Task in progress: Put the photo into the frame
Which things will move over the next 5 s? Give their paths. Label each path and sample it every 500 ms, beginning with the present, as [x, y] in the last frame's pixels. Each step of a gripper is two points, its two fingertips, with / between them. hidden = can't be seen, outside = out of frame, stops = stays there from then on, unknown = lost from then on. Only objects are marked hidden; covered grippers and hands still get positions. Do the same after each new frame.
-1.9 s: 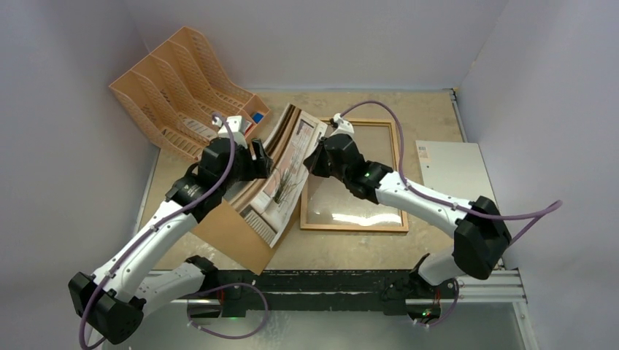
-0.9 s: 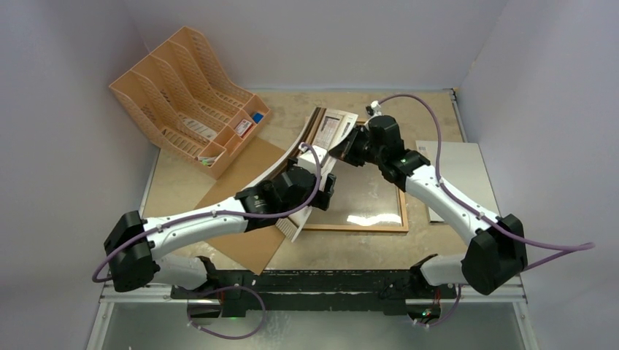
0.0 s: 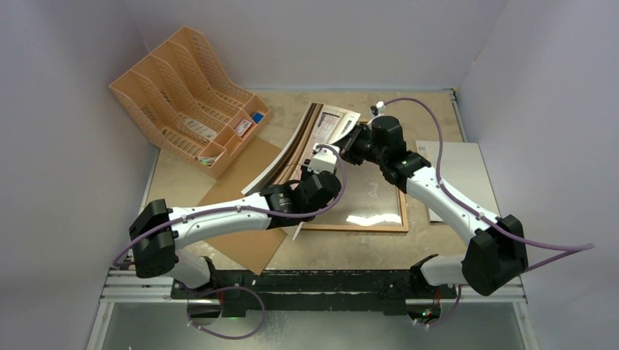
photo print with white back: [304, 166] [303, 168] [305, 170] [318, 141] [331, 110] [346, 87] [344, 86] [345, 82] [343, 77] [346, 79] [327, 85]
robot's left gripper: [315, 176]/[324, 179] [310, 174]/[320, 176] [313, 175]/[315, 175] [318, 146]/[319, 146] [325, 123]/[326, 124] [305, 117]/[307, 119] [301, 118]/[303, 120] [288, 123]/[290, 125] [275, 108]/[276, 110] [274, 105]/[275, 107] [254, 118]/[285, 134]
robot's right gripper: [328, 148]/[328, 148] [327, 148]/[327, 148] [326, 137]/[335, 146] [360, 111]/[374, 120] [382, 96]/[399, 102] [372, 116]/[381, 107] [370, 121]/[378, 105] [375, 110]/[383, 93] [378, 129]/[378, 116] [376, 122]/[376, 121] [366, 108]/[366, 108]

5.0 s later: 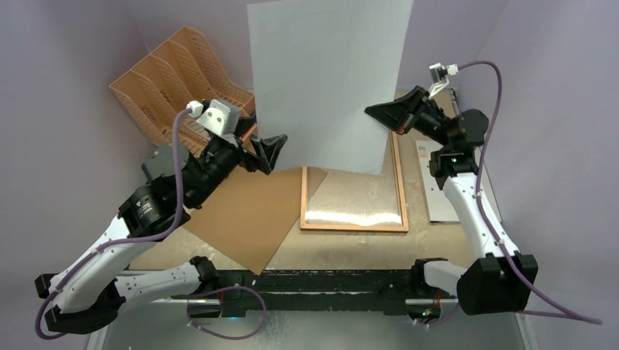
photo print with white back: [327, 85] [334, 128] [345, 154] [351, 158] [349, 165] [351, 167] [352, 168] [351, 167] [348, 169] [348, 172] [352, 174]
robot's left gripper: [255, 117]/[285, 134] [247, 151]/[279, 156] [278, 176]/[307, 176] [280, 172]/[305, 169] [285, 157]/[308, 153] [282, 158]/[304, 153] [277, 156]/[299, 150] [280, 156]/[302, 150] [283, 158]/[304, 152] [284, 159]/[305, 153] [288, 161]/[306, 156]
robot's right gripper: [367, 108]/[367, 108] [357, 149]/[357, 149] [374, 156]/[374, 156] [381, 161]/[381, 161] [385, 170]/[385, 170] [378, 172]/[378, 172] [386, 167]/[386, 167] [381, 167]/[381, 167] [378, 171]/[378, 171] stops

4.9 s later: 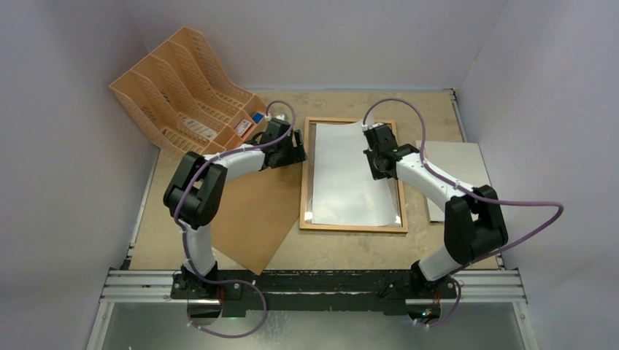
robot's left gripper: [287, 162]/[306, 157] [291, 161]/[308, 157] [292, 161]/[308, 157] [297, 159]/[308, 156] [302, 158]/[307, 156] stops
robot's right gripper: [381, 173]/[381, 173] [378, 174]/[378, 174] [374, 172]/[374, 172] [379, 168]/[379, 168] [372, 166]/[372, 166] [370, 167]/[370, 167] [368, 165]/[368, 165] [368, 168]/[369, 168] [372, 164]/[373, 164] [376, 168]/[378, 167] [370, 168]/[392, 168]

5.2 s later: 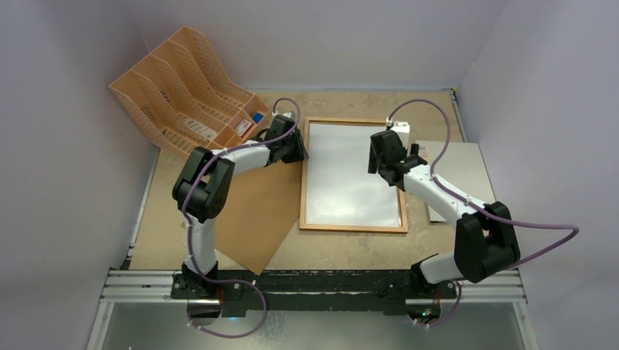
photo print with white back: [352, 175] [352, 175] [353, 175] [358, 172] [358, 165] [359, 158] stops
wooden picture frame: [353, 174] [353, 174] [354, 174] [359, 171] [359, 164] [359, 158] stops
robot's left gripper: [301, 158]/[307, 157] [296, 158]/[310, 155] [302, 178]/[317, 175] [311, 172]/[325, 168] [314, 161]/[328, 158] [282, 151]/[306, 150] [214, 172]/[238, 161] [197, 182]/[220, 171] [200, 181]/[224, 173] [206, 186]/[228, 176] [212, 192]/[231, 181]
robot's right gripper: [380, 165]/[406, 168] [383, 159]/[410, 168] [386, 165]/[408, 177] [387, 160]/[407, 172] [389, 146]/[408, 157] [393, 128]/[415, 141] [319, 160]/[336, 166] [290, 202]/[307, 210] [278, 206]/[297, 216] stops

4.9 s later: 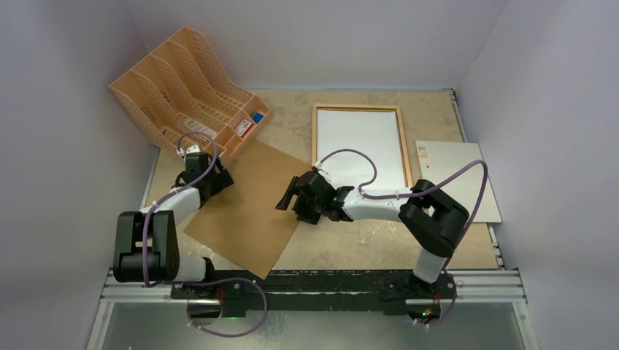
brown backing board: [255, 206] [260, 211] [259, 209] [258, 206] [259, 202] [259, 197] [253, 191] [246, 190] [241, 190] [243, 187] [246, 182]
robot's left gripper: [212, 191]/[231, 180] [211, 200]/[230, 188] [210, 201]/[228, 189] [211, 197]/[227, 185] [219, 198]/[234, 187] [219, 188]/[234, 178] [208, 179]/[224, 169] [196, 187]/[218, 174] [191, 186]/[217, 174] [197, 181]/[219, 171] [206, 161]/[226, 155]
robot's right gripper: [278, 206]/[297, 216] [291, 207]/[311, 218] [288, 204]/[308, 215] [288, 202]/[307, 210] [294, 198]/[312, 206] [295, 197]/[312, 205] [287, 191]/[301, 198] [281, 189]/[295, 195] stops

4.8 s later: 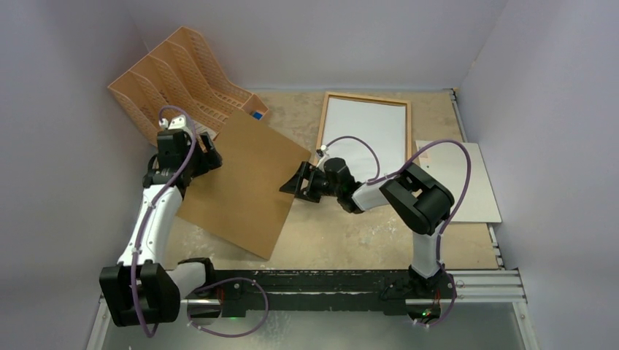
photo print with white back: [364, 148] [364, 148] [364, 148] [364, 148] [364, 148] [364, 148] [364, 148] [363, 148] [355, 153] [343, 161] [338, 165]
wooden picture frame: [364, 148] [364, 148] [364, 148] [364, 148] [364, 148] [364, 148] [364, 148] [363, 148] [355, 153] [343, 161] [338, 165]
brown backing board: [245, 184] [248, 179] [252, 178] [253, 177] [251, 176] [244, 157] [237, 145] [237, 144] [238, 147] [236, 148] [240, 154]
robot's left gripper: [202, 167]/[224, 159] [211, 160]/[225, 156] [219, 158]/[225, 156] [232, 170]/[237, 169] [231, 165]/[232, 165] [215, 149]/[217, 149] [208, 144]/[210, 144] [211, 138]/[213, 138] stops
robot's right gripper: [280, 190]/[293, 196] [281, 192]/[294, 197] [282, 194]/[296, 197] [281, 199]/[294, 199] [282, 194]/[296, 193] [307, 168]/[327, 169] [315, 179]/[325, 179] [311, 182]/[318, 181] [301, 194]/[305, 193] [289, 201]/[302, 198] [286, 145]/[309, 146]

